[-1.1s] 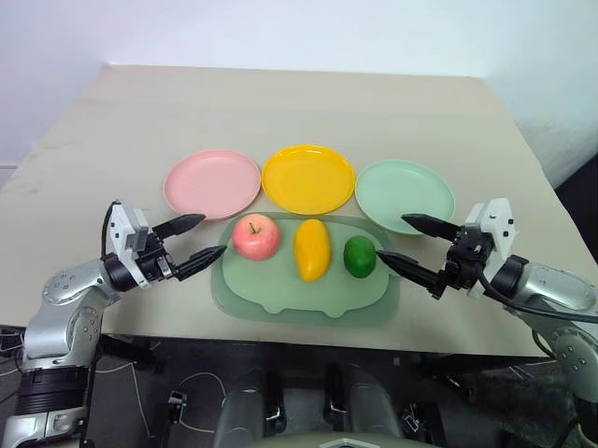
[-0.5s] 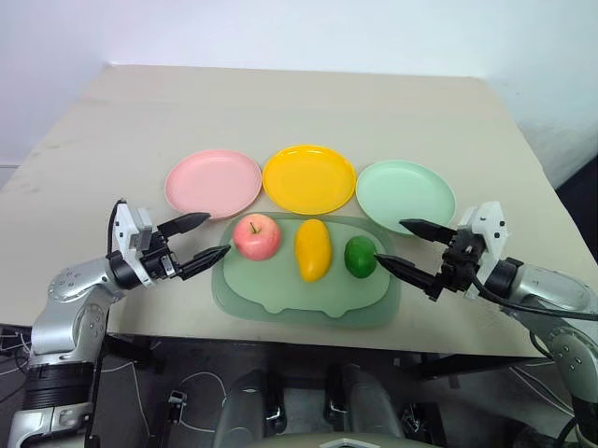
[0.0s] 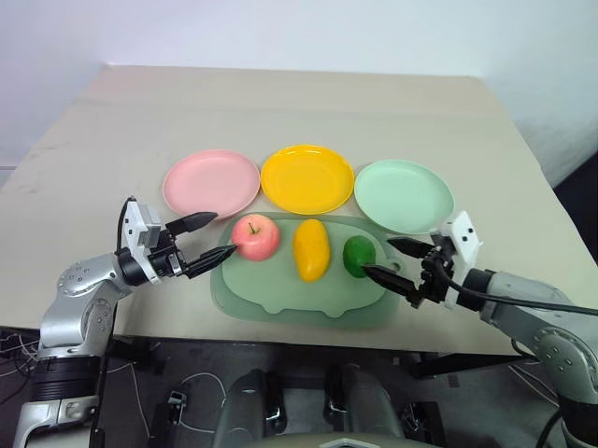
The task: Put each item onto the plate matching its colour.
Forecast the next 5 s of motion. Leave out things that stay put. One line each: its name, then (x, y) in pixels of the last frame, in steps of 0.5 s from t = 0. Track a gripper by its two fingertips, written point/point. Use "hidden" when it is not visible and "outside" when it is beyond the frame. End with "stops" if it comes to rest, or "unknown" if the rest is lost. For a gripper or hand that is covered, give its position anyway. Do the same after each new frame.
green lime: (360, 257) (360, 257) (362, 248) (401, 177) (407, 185) (409, 189) hidden (407, 190) (406, 190) (403, 189) (399, 189)
yellow mango: (312, 249) (312, 249) (312, 249) (310, 249) (310, 249) (311, 249) (308, 249) (308, 249) (309, 236) (314, 202) (320, 169)
left gripper: (219, 215)/(237, 245) (220, 215)/(239, 246) (219, 215)/(238, 246) (210, 219)/(232, 250) (204, 217)/(226, 249) (202, 216)/(225, 248) (204, 215)/(225, 246) (206, 216)/(228, 247) stops
right gripper: (387, 240)/(361, 267) (371, 236)/(343, 256) (368, 240)/(347, 257) (405, 172)/(384, 185) (395, 182)/(374, 197) (378, 189)/(355, 206) (350, 224)/(326, 238) (328, 236)/(303, 248) (318, 228)/(294, 239) (323, 197)/(301, 207) (329, 166)/(308, 175)

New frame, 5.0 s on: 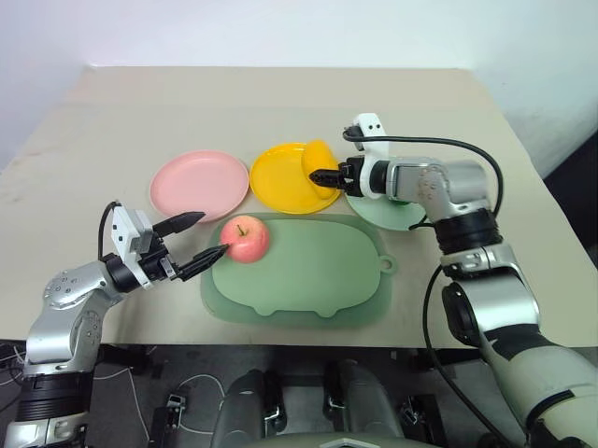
yellow mango: (320, 169) (302, 175) (301, 175) (306, 175) (306, 175) (305, 176) (306, 176) (310, 176) (316, 175) stops
pink-red apple: (245, 239) (242, 239) (241, 239) (245, 239) (248, 239) (248, 240) (248, 239) (232, 216) (199, 182) (194, 179) (199, 179)
left gripper: (206, 214)/(230, 245) (204, 218)/(229, 249) (200, 209)/(225, 239) (221, 212)/(243, 242) (246, 212)/(263, 245) (246, 213)/(261, 248) (246, 213)/(261, 247) (227, 191)/(246, 219) (188, 160)/(216, 176) (184, 161)/(212, 172) (188, 161)/(218, 173)
right gripper: (329, 166)/(308, 175) (309, 172)/(288, 183) (320, 143)/(293, 160) (334, 186)/(305, 201) (355, 182)/(325, 195) (349, 200)/(326, 237) (342, 213)/(323, 255) (338, 216)/(320, 259) (335, 216)/(316, 257) (334, 213)/(315, 252) (336, 212)/(317, 250)

